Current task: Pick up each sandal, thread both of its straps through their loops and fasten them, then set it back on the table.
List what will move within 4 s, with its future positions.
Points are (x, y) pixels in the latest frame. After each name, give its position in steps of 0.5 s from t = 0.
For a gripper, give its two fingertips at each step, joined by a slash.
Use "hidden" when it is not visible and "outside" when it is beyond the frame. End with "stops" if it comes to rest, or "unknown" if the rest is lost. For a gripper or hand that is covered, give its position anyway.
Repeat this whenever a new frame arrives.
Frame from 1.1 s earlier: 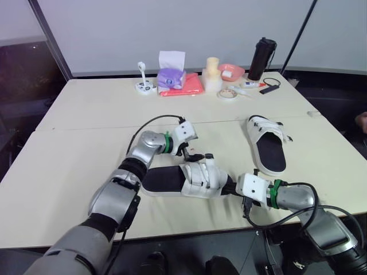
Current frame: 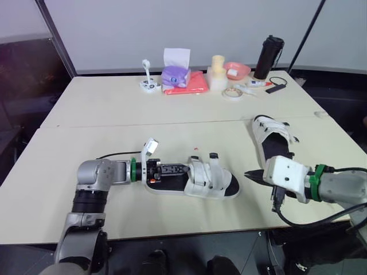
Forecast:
white sandal with black insole: (193, 180) (195, 180) (198, 179) (187, 161) (169, 134) (169, 134) (169, 135) (160, 136) (154, 136)
left gripper: (190, 168)/(189, 170) (201, 171)/(199, 174) (212, 174)/(210, 177) (202, 153)/(200, 157) (178, 118)/(177, 122) (181, 112)/(180, 117) (185, 107)/(183, 111) (180, 121)/(179, 124) (177, 129)/(176, 132)
right gripper: (244, 173)/(244, 175) (244, 173)/(244, 175) (243, 173)/(243, 175) (241, 173)/(241, 175) (238, 173)/(238, 174) (233, 171)/(233, 173) (229, 170)/(229, 172) (229, 168)/(229, 170) (229, 167)/(229, 168)

